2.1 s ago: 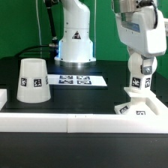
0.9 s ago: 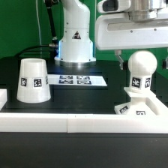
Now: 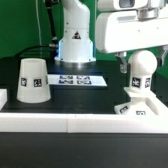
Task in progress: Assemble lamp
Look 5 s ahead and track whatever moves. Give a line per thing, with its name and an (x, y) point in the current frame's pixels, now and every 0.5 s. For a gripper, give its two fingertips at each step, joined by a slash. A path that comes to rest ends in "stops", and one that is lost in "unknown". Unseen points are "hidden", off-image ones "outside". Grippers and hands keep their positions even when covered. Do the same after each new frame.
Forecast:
white lamp bulb: (142, 70) (142, 70) (142, 70) (141, 69) (138, 69) (139, 69) (140, 69) (141, 68) (143, 68) (143, 68) (141, 69)
white lamp base: (138, 105) (138, 105) (138, 105) (137, 105) (135, 105) (136, 105) (137, 105) (138, 105) (139, 105) (138, 104) (134, 104)
gripper: (129, 72)/(155, 67) (135, 72)/(148, 67) (145, 73)/(145, 68) (144, 73)/(143, 68) (134, 72)/(145, 69) (129, 71)/(150, 69) (125, 70)/(152, 70) (126, 69)/(154, 71) (131, 68)/(155, 71) (135, 67)/(149, 73) (138, 67)/(149, 73)

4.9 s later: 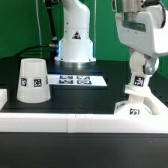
white lamp bulb: (143, 69) (135, 69) stops
white lamp base: (135, 104) (131, 105) stops
gripper: (137, 67)/(148, 73) (139, 66)/(151, 73) (141, 57)/(160, 61) (131, 52)/(153, 54) (121, 54)/(149, 55) (91, 58)/(118, 59) (81, 57)/(109, 58) (48, 55)/(76, 57) (37, 57)/(64, 59) (34, 62)/(61, 64) (37, 67)/(56, 69)

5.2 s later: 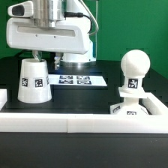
white lamp shade: (35, 82) (37, 80) (71, 66) (90, 55) (98, 45) (117, 26) (138, 31) (139, 52) (133, 69) (128, 71) (118, 75)
white lamp base: (131, 105) (131, 105) (131, 105) (131, 105) (131, 105) (131, 105) (131, 105) (131, 105) (129, 106) (124, 106) (115, 105)
gripper: (41, 68)/(53, 69) (50, 68)/(52, 68) (84, 52)/(86, 52) (103, 41)/(105, 41) (108, 32)/(110, 32) (131, 7)/(133, 7) (155, 14)/(158, 14) (154, 36)/(156, 36) (150, 52)/(153, 52) (144, 53)/(154, 53) (132, 45)/(166, 46)

